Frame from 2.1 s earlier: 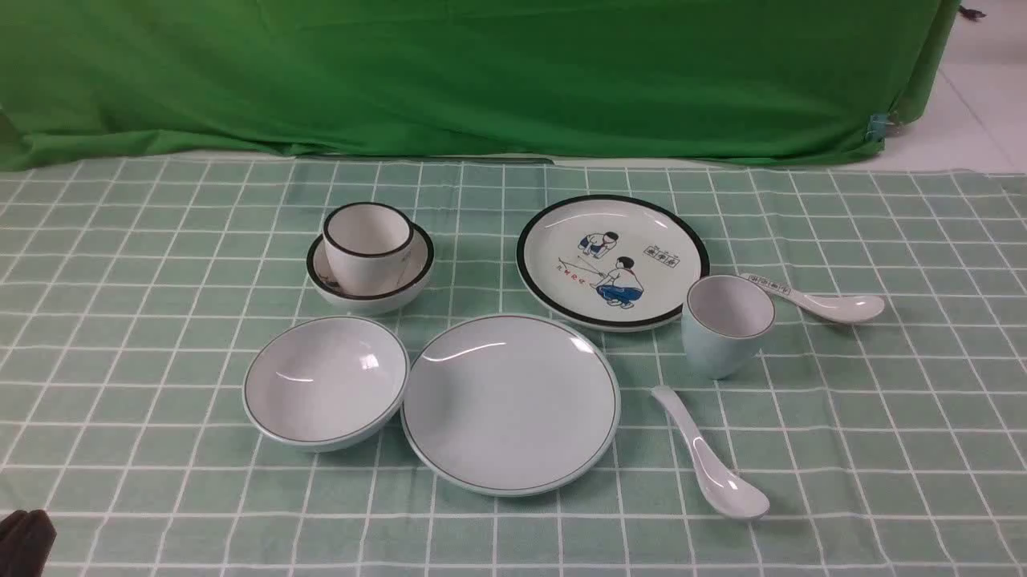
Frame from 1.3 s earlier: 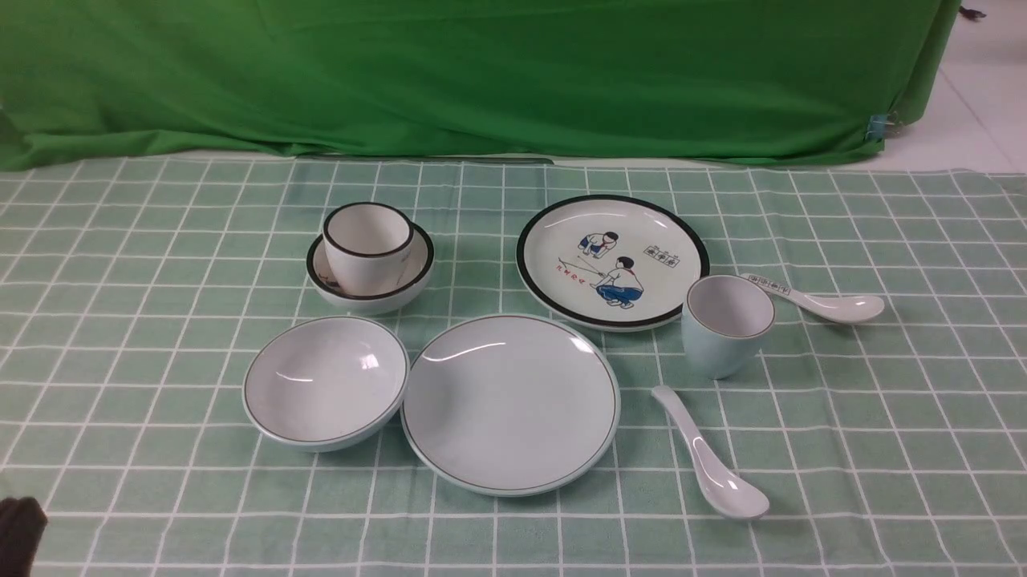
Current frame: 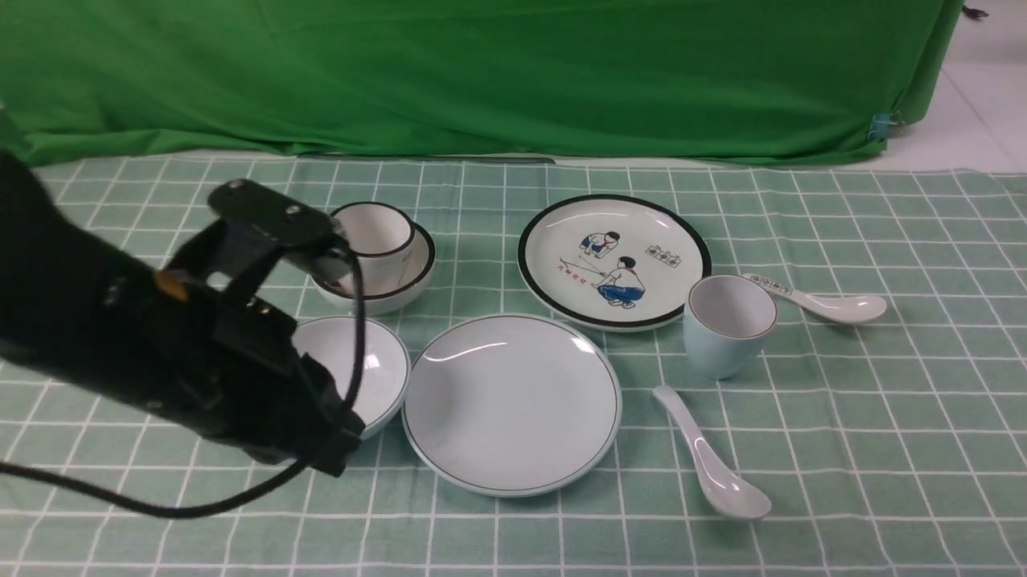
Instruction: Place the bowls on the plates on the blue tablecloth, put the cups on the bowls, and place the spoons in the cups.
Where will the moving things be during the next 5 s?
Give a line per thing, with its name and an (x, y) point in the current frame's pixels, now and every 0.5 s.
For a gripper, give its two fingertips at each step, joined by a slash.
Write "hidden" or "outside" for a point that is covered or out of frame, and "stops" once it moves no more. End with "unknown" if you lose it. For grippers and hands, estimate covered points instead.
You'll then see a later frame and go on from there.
pale blue bowl: (326, 381) (326, 381) (321, 378) (379, 370) (485, 362) (493, 368) stops
pale blue cup: (727, 325) (727, 325) (727, 325) (727, 325) (727, 325) (727, 325) (727, 325) (721, 314) (714, 300) (671, 298) (521, 343)
robot's left gripper: (344, 430)/(346, 431) (343, 414)/(370, 444) (351, 430)/(364, 448) (394, 426)/(395, 428) (519, 413)/(520, 416) (531, 411)/(541, 434) (570, 257)/(582, 269) (352, 381)/(353, 382) (230, 454)/(231, 456) (229, 474)/(230, 476) (227, 469)/(228, 471)
robot's right gripper: outside outside (1025, 563)/outside outside outside outside (872, 434)/(916, 408) (701, 341)/(736, 319) (684, 360)/(708, 344) (605, 293)/(614, 287) (483, 368)/(490, 361)

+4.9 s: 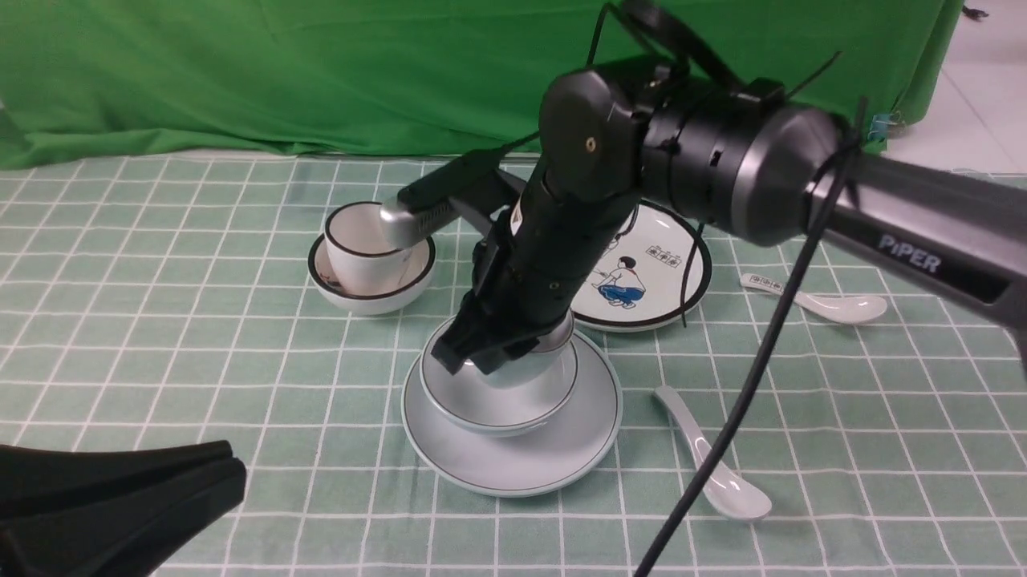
pale blue cup: (525, 338) (505, 361) stops
plain white ceramic spoon: (711, 457) (711, 457) (711, 457) (711, 457) (714, 457) (671, 399) (551, 290) (481, 272) (485, 305) stops
robot's left gripper: (227, 469)/(228, 471) (227, 470)/(228, 472) (227, 469)/(228, 471) (227, 469)/(229, 472) (227, 470)/(229, 472) (232, 482)/(234, 484) (232, 481)/(233, 484) (231, 478)/(233, 480) (229, 459)/(230, 461) (200, 455)/(202, 458) (207, 514)/(209, 517)
robot's right gripper: (481, 354)/(489, 348) (474, 390)/(502, 365) (575, 273)/(610, 240) (684, 420)/(718, 403) (656, 423)/(691, 408) (672, 402)/(689, 394) (503, 199)/(526, 188) (448, 228)/(468, 217) (447, 266)/(487, 245) (564, 255)/(607, 230) (828, 497)/(832, 493)

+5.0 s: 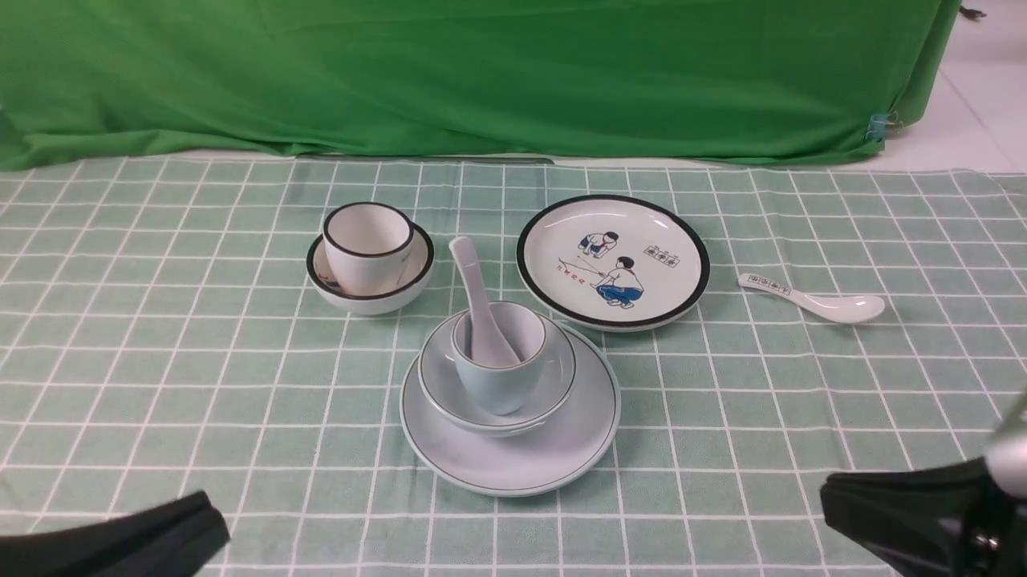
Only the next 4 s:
robot's left gripper: (207, 514)/(209, 517) (241, 570)/(242, 572) (240, 571)/(242, 573) (240, 571)/(242, 573) (240, 571)/(242, 573) (14, 448)/(17, 448) (30, 528)/(32, 528) stops
robot's right gripper: (828, 497)/(832, 493) (920, 481)/(927, 475) outside outside outside stops

